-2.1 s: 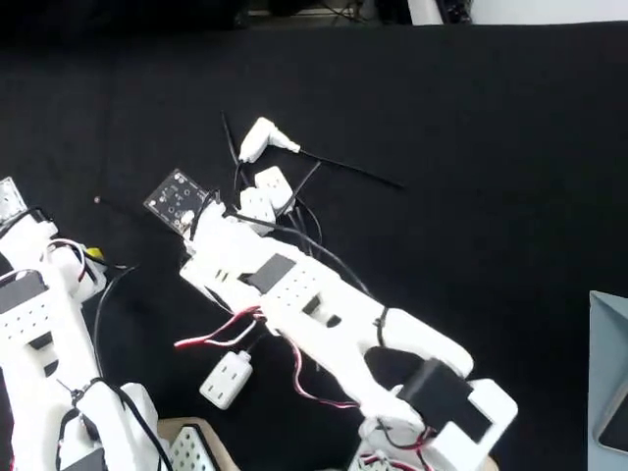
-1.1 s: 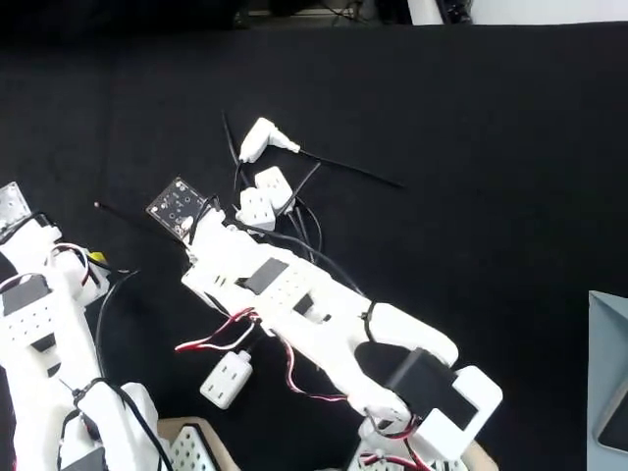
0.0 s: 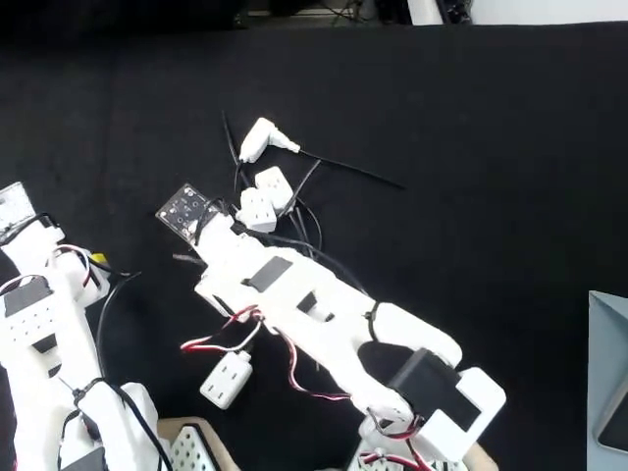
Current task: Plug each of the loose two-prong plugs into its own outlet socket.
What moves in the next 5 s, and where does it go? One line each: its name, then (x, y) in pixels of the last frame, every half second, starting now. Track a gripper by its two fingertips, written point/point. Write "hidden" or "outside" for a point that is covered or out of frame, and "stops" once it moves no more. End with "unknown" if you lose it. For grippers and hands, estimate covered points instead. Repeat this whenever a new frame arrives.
white outlet socket with short black cord: hidden (221, 270) (228, 265) (231, 262) (228, 238) (224, 232) (223, 233) (225, 233) (225, 230) hidden hidden
white two-prong plug with black cord: (221, 272) (211, 274) (212, 275) (215, 275) (216, 251) (209, 244) (207, 243) hidden (214, 245) stops
white outlet socket with short black cord: (256, 207) (256, 207) (256, 207) (256, 207) (256, 207) (256, 207) (256, 207) (256, 207) (252, 203) (237, 187) (237, 187)
left gripper: (88, 271)/(98, 263) (135, 287)/(168, 282) (183, 282)/(215, 289) (205, 281)/(235, 295) (202, 256)/(219, 262) (189, 236)/(203, 237) (194, 245)/(227, 252) (204, 246)/(238, 258) (205, 233)/(231, 241) (197, 225)/(216, 229) (194, 223)/(219, 229)
right gripper: (221, 284)/(240, 263) (210, 270)/(234, 248) (264, 264)/(284, 250) (286, 261)/(304, 250) (286, 263)/(305, 253) (286, 264)/(305, 253) stops

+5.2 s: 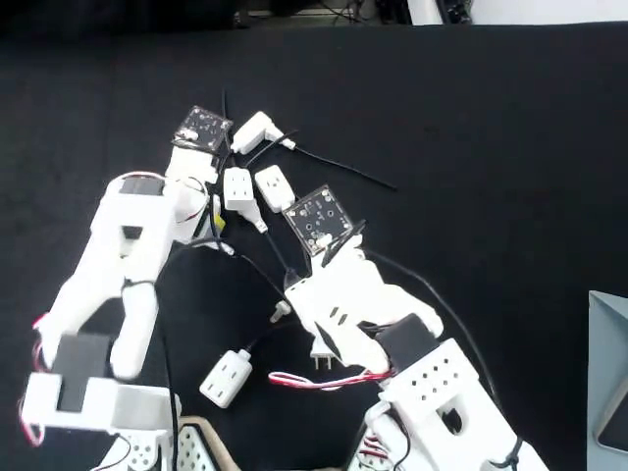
white outlet socket with short black cord: (251, 132) (251, 132) (251, 132) (251, 132) (251, 132) (251, 132) (253, 128) (254, 124) (257, 120) (261, 116) (265, 113)
white outlet socket with short black cord: hidden (203, 225) (194, 228) (194, 227) (191, 226) (192, 228) hidden hidden hidden hidden (129, 107)
white two-prong plug with black cord: (218, 244) (216, 247) (209, 254) (208, 253) (205, 251) (206, 251) (199, 238) (192, 226) (183, 200) (171, 165) (159, 136)
white outlet socket with short black cord: (237, 187) (241, 190) (235, 192) (235, 192) (234, 192) (233, 191) (231, 185) (229, 178) stops
left gripper: (193, 222)/(221, 229) (196, 224)/(217, 230) (182, 208)/(203, 212) (190, 229)/(221, 234) (185, 221)/(214, 224) (183, 219)/(206, 222) (175, 210)/(197, 213) (166, 201)/(188, 204) (152, 175)/(174, 177) (133, 137)/(157, 139) (116, 108)/(141, 110)

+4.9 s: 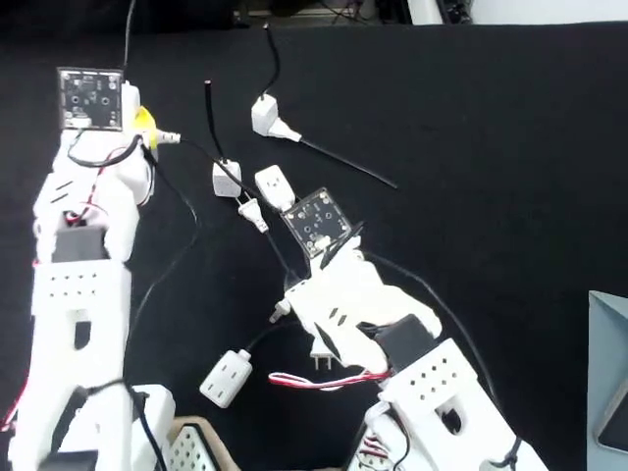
white outlet socket with short black cord: (130, 106) (121, 112) hidden hidden (168, 146) (168, 146) hidden hidden hidden (168, 146) (168, 146)
white two-prong plug with black cord: (162, 136) (148, 135) (178, 162) (180, 171) hidden hidden hidden hidden hidden hidden (179, 172)
white outlet socket with short black cord: (227, 178) (227, 178) (240, 176) (228, 190) (225, 193) (227, 192) (229, 183) (231, 173) (223, 165) (220, 184) (210, 262)
left gripper: (118, 107)/(143, 109) (109, 113)/(132, 115) (151, 136)/(174, 140) (166, 154)/(194, 159) (193, 194)/(222, 203) (213, 194)/(240, 206) (219, 183)/(243, 197) (222, 174)/(244, 187) (214, 168)/(235, 181) (210, 195)/(233, 209) (201, 257)/(226, 267)

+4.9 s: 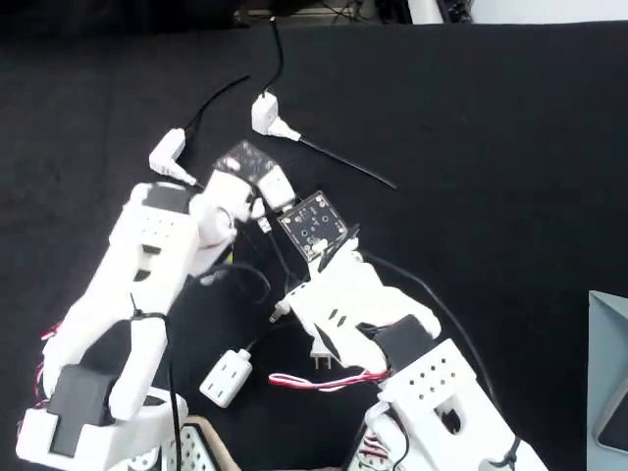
white outlet socket with short black cord: (210, 255) (211, 289) (204, 281) stops
white outlet socket with short black cord: (227, 379) (227, 379) (227, 379) (227, 379) (227, 379) (229, 376) (243, 363) (245, 329) (245, 318) stops
white two-prong plug with black cord: (323, 344) (323, 344) (323, 344) (323, 344) (323, 344) (329, 338) (349, 313) (372, 339) (377, 346) stops
left gripper: (202, 252)/(228, 262) (197, 279)/(221, 286) (165, 262)/(189, 263) (153, 283)/(175, 284) (161, 299)/(178, 302) (164, 304)/(180, 307) (164, 304)/(180, 307) (168, 307)/(184, 311) (170, 311)/(184, 314) (171, 315)/(184, 318) (172, 319)/(184, 322)
right gripper: (289, 274)/(308, 262) (289, 274)/(308, 262) (291, 280)/(311, 267) (307, 317)/(333, 301) (307, 336)/(339, 318) (315, 331)/(335, 322) (337, 310)/(355, 301) (389, 280)/(412, 273) (401, 276)/(426, 268) (387, 300)/(411, 291) (370, 320)/(395, 310)

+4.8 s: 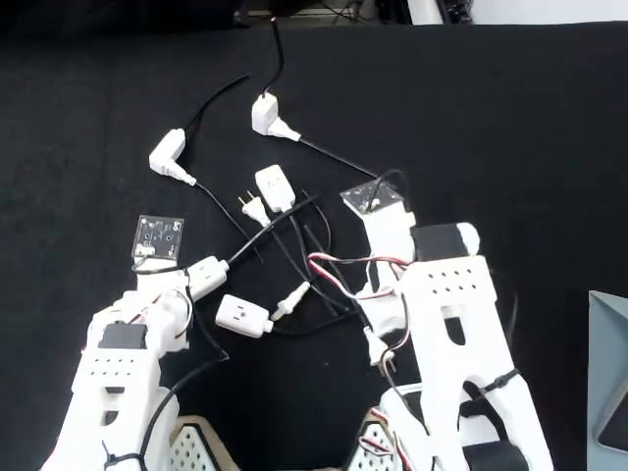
white two-prong plug with black cord: (377, 346) (377, 346) (377, 346) (377, 346) (377, 346) (375, 334) (391, 279) (390, 272) (385, 278) (383, 282) (391, 286)
white two-prong plug with black cord: (292, 300) (292, 300) (292, 300) (292, 300) (292, 300) (286, 298) (280, 294) (284, 296) (290, 299) stops
right gripper: (376, 317)/(400, 307) (364, 325)/(390, 314) (362, 329)/(388, 318) (362, 333)/(387, 322) (364, 340)/(386, 331) (363, 323)/(378, 315) (375, 271)/(389, 263) (376, 269)/(390, 261) (374, 279)/(389, 271) (375, 288)/(390, 280) (385, 293)/(403, 285)

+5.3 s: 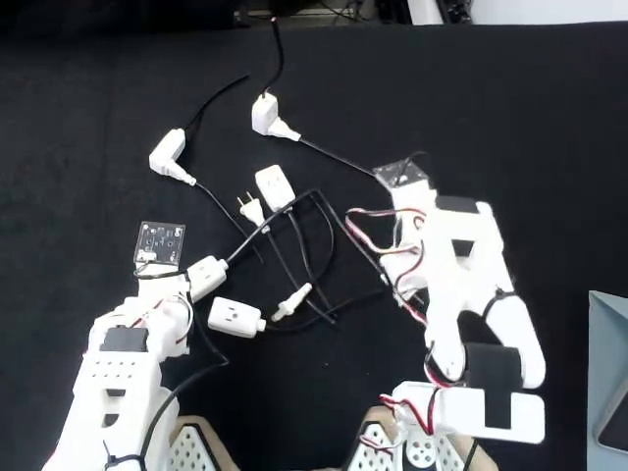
white two-prong plug with black cord: (400, 291) (395, 290) (387, 290) (387, 287) (390, 281) (395, 270) (392, 259) (363, 263) (312, 274) (262, 285) (253, 290)
left gripper: (173, 322)/(185, 325) (173, 322)/(185, 325) (173, 322)/(185, 325) (173, 322)/(185, 325) (173, 322)/(185, 325) (173, 322)/(185, 325) (176, 322)/(188, 325) (177, 304)/(188, 306) (164, 257)/(173, 258) (152, 211)/(159, 210) (205, 216)/(214, 216)
right gripper: (394, 293)/(415, 285) (390, 292)/(413, 282) (382, 293)/(398, 285) (382, 292)/(397, 284) (385, 291)/(401, 283) (388, 282)/(406, 275) (383, 269)/(403, 262) (354, 271)/(374, 262) (304, 282)/(323, 270) (254, 294)/(272, 279) (244, 299)/(263, 284)

